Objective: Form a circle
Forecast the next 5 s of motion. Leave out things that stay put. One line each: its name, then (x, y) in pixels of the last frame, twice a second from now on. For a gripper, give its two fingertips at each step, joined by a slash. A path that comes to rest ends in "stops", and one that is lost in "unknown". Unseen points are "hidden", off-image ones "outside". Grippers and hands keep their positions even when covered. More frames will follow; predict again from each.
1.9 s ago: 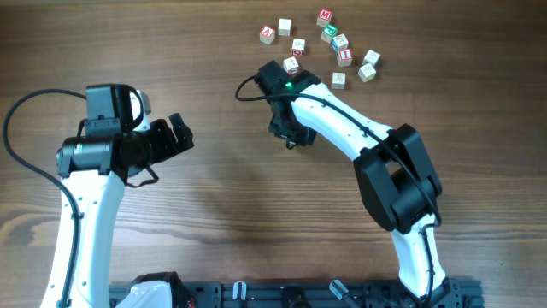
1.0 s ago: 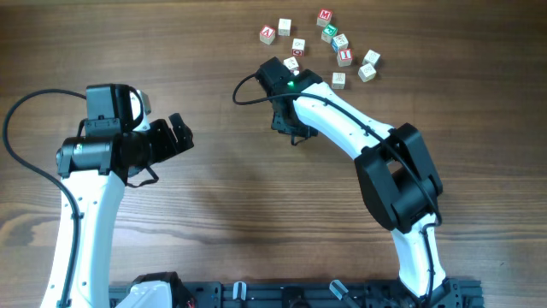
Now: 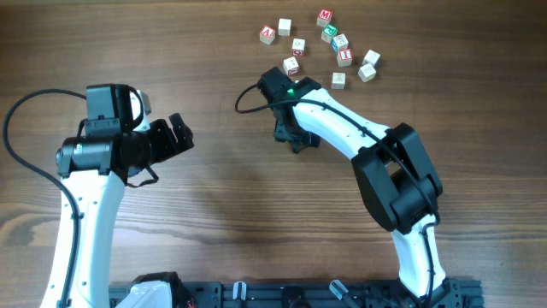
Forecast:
robot's right gripper: (291, 136)/(310, 138) (296, 135)/(307, 136) (296, 133)/(306, 134) (301, 130)/(312, 131) (296, 132)/(307, 132) (289, 131)/(313, 132) (283, 127)/(315, 129) (304, 87)/(319, 91) (294, 70)/(306, 73) (298, 84)/(303, 86) (302, 93)/(304, 94)

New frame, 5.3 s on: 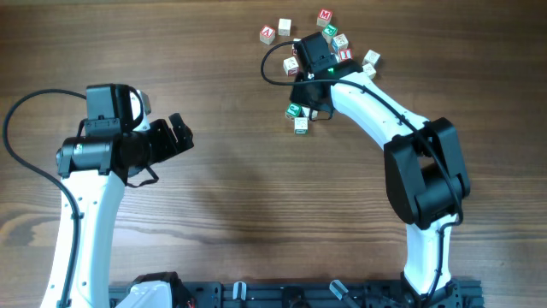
robot's right gripper: (305, 97)/(307, 97) (306, 99)/(308, 99) (307, 101)/(309, 102) (305, 95)/(306, 96) (303, 102)/(303, 102) (327, 91)/(328, 91) (331, 125)/(331, 125) (322, 123)/(322, 123) (319, 121)/(319, 121) (315, 122)/(316, 122) (312, 121)/(312, 121)

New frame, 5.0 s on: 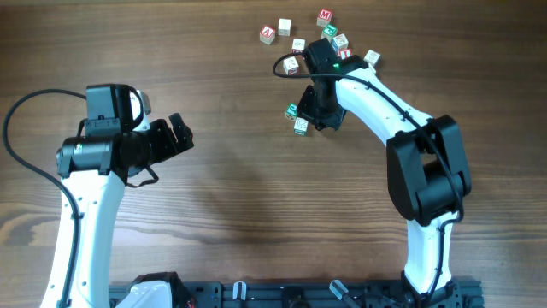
robot's right gripper: (312, 121)/(312, 121) (313, 125)/(313, 126) (311, 123)/(311, 123) (314, 127)/(314, 127) (334, 100)/(365, 114) (350, 105)/(398, 121) (353, 43)/(407, 47) (426, 104)/(483, 101) (411, 154)/(460, 144) (396, 153)/(439, 151) (392, 157)/(433, 156)

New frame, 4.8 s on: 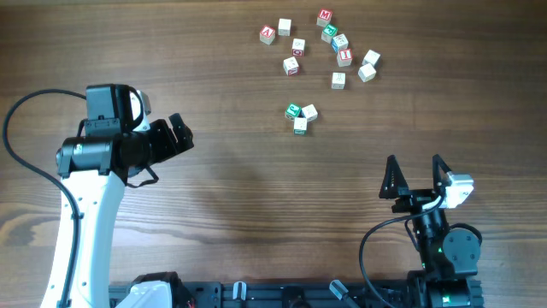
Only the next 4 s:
robot's left gripper: (151, 153)/(190, 134) (151, 153)/(190, 134) (141, 152)/(182, 134) (143, 109)/(184, 101) (135, 154)/(179, 148) (147, 165)/(190, 162) stops

